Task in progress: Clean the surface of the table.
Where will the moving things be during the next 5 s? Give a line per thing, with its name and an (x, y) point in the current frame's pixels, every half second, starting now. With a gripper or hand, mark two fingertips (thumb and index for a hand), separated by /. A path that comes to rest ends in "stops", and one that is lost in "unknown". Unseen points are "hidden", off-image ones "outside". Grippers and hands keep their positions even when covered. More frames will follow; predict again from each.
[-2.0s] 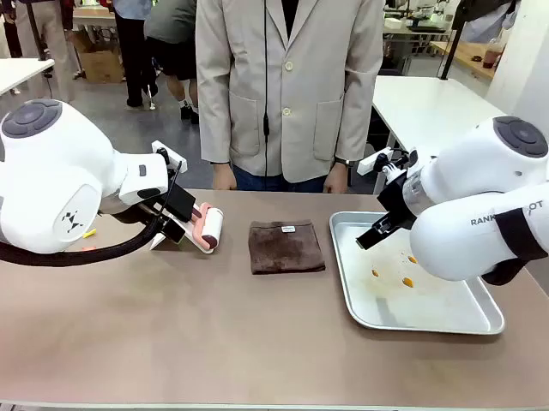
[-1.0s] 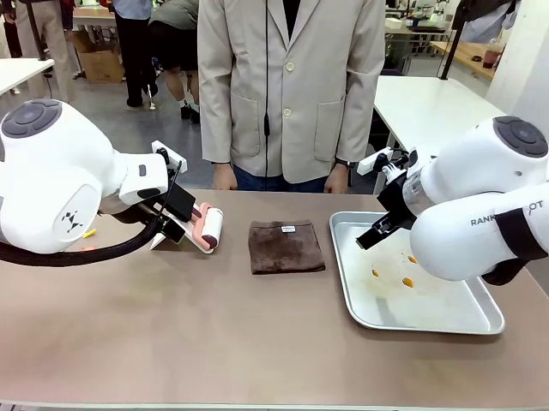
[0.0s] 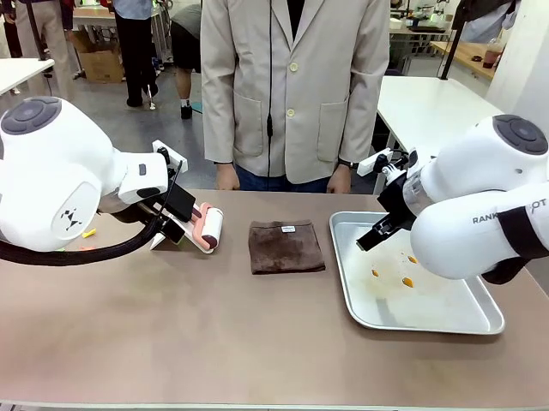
robot's left gripper: (179, 242)/(149, 222) (162, 237)/(135, 219) (87, 208)/(74, 204) outside/(4, 204) outside outside outside outside (40, 186)/(51, 208) (121, 154)/(118, 175) (141, 156)/(122, 173)
robot's right gripper: (387, 225)/(359, 245) (412, 226)/(382, 238) (475, 207)/(451, 191) (547, 210)/outside outside outside outside outside (491, 206)/(488, 176) (381, 205)/(354, 189) (352, 216)/(316, 210)

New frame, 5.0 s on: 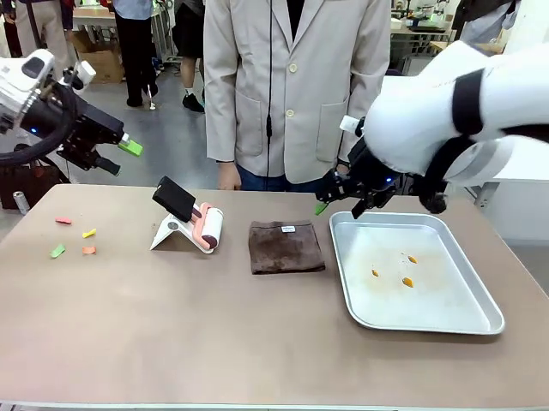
robot's left gripper: (141, 156)/(122, 173) (172, 183)/(147, 198) (180, 191)/(155, 207) (181, 191)/(156, 207) (181, 192)/(156, 207) (182, 190)/(156, 205) (182, 190)/(157, 206) (182, 192)/(157, 207) (184, 194)/(159, 209) (185, 195)/(160, 209) (177, 205)/(177, 205)
robot's right gripper: (352, 216)/(316, 210) (355, 221)/(319, 214) (359, 218)/(323, 208) (359, 219)/(323, 209) (349, 222)/(313, 215) (332, 227)/(297, 224) (322, 239)/(287, 237) (318, 243)/(284, 242) (321, 244)/(287, 244) (321, 245)/(286, 245) (306, 250)/(302, 250)

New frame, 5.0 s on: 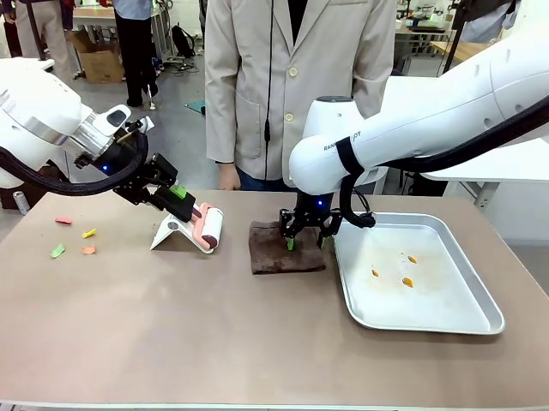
pink lint roller with black handle: (191, 215) (193, 215) (194, 215) (176, 197) (155, 174) (120, 163) (66, 169) (12, 175) (1, 176) stops
brown cloth: (287, 247) (287, 247) (287, 247) (291, 224) (295, 194) (326, 179) (395, 185) (465, 191) (477, 194) stops
hand on the right: outside outside outside outside outside (328, 192)/(335, 198) (330, 192)/(336, 198) (332, 193)/(338, 199) (332, 193)/(338, 199) (334, 177)/(341, 187) (337, 158)/(346, 173)
robot's left gripper: (177, 205)/(177, 205) (179, 202)/(176, 204) (184, 200)/(177, 203) (179, 190)/(173, 194) (149, 157)/(145, 163) (89, 149)/(90, 158) outside outside stops
robot's right gripper: (306, 250)/(302, 250) (302, 247)/(298, 247) (301, 247)/(298, 247) (297, 239)/(293, 239) (290, 190)/(287, 187) (333, 171)/(333, 167) (423, 164)/(425, 160) (495, 172)/(498, 168) (495, 178)/(497, 174) stops

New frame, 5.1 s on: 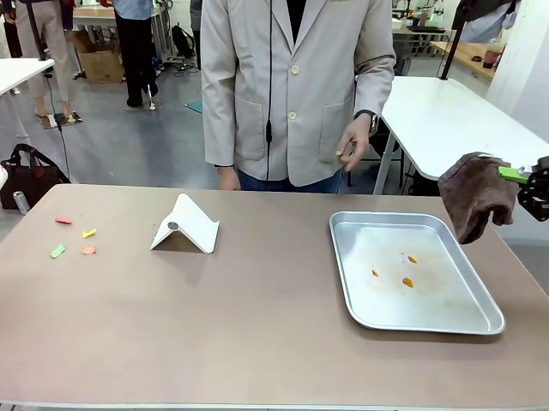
brown cloth: (477, 194) (477, 194) (473, 197) (456, 209) (470, 232) (469, 252) (450, 263) (428, 265) (401, 264) (379, 262) (379, 263)
hand on the left: (239, 190)/(233, 198) (239, 190)/(233, 198) (236, 190)/(230, 197) (234, 190)/(228, 197) (235, 190)/(229, 197) (235, 191)/(229, 197) (234, 191)/(228, 198) (228, 193)/(222, 200) (221, 196)/(215, 204) stops
hand on the right: (338, 154)/(347, 170) (347, 164)/(371, 189) (347, 164)/(371, 189) (345, 165)/(368, 190) (346, 166)/(370, 191) (347, 167)/(371, 192) (345, 169)/(369, 193) (337, 172)/(352, 186) (332, 183)/(340, 190) (332, 193)/(340, 198) (330, 193)/(338, 199)
robot's right gripper: (495, 178)/(498, 174) (495, 178)/(498, 174) (494, 178)/(496, 174) (464, 200)/(464, 197) (479, 219)/(476, 218) (476, 240)/(472, 240) (445, 250)/(442, 250) (415, 261)/(411, 260) (383, 260)/(380, 260) (356, 262)/(353, 261) (361, 262)/(358, 261)

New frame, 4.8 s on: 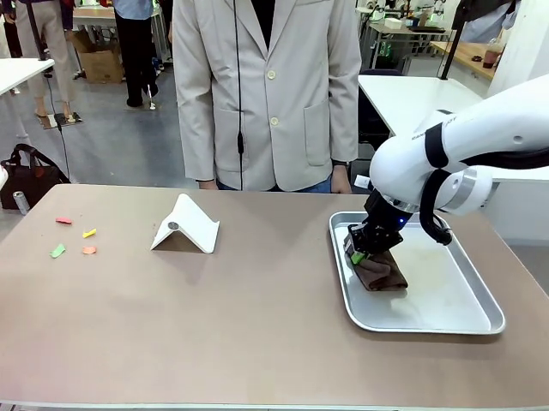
pink lint roller with black handle: (1, 176) (1, 176) (1, 176) (1, 176) (1, 176) (1, 176) (1, 176) (1, 176) (1, 176) (1, 176) (1, 191)
brown cloth: (376, 263) (384, 263) (422, 267) (439, 257) (436, 217) (463, 212) (498, 216) (532, 220) (539, 221) stops
hand on the left: (219, 199)/(213, 207) (225, 194)/(219, 202) (244, 192)/(237, 199) (251, 189)/(244, 196) (246, 191)/(239, 198) (242, 192)/(236, 198) (240, 192)/(234, 199) stops
hand on the right: (333, 193)/(341, 199) (327, 193)/(334, 199) (339, 193)/(346, 199) (346, 194)/(353, 199) (338, 194)/(344, 200) (335, 195)/(341, 201) stops
robot's right gripper: (358, 262)/(355, 262) (373, 261)/(370, 261) (419, 264)/(415, 263) (435, 250)/(432, 249) (437, 204)/(436, 202) (495, 175)/(497, 172) outside outside stops

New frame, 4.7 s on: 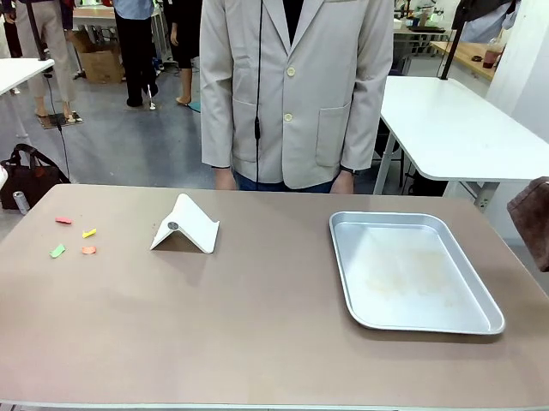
pink lint roller with black handle: (1, 176) (2, 201) (3, 226) (7, 232) (11, 235) (21, 240) (34, 236) (52, 233) (73, 230) (93, 227) (78, 214)
yellow paper scrap: (89, 233) (89, 233) (89, 233) (89, 233) (89, 233) (89, 233) (89, 233) (101, 228) (116, 223) (131, 217) (114, 202)
robot's left gripper: outside outside outside outside outside outside outside (36, 224)/(31, 230) (56, 222)/(51, 229) (81, 218)/(76, 224) (61, 206)/(56, 212)

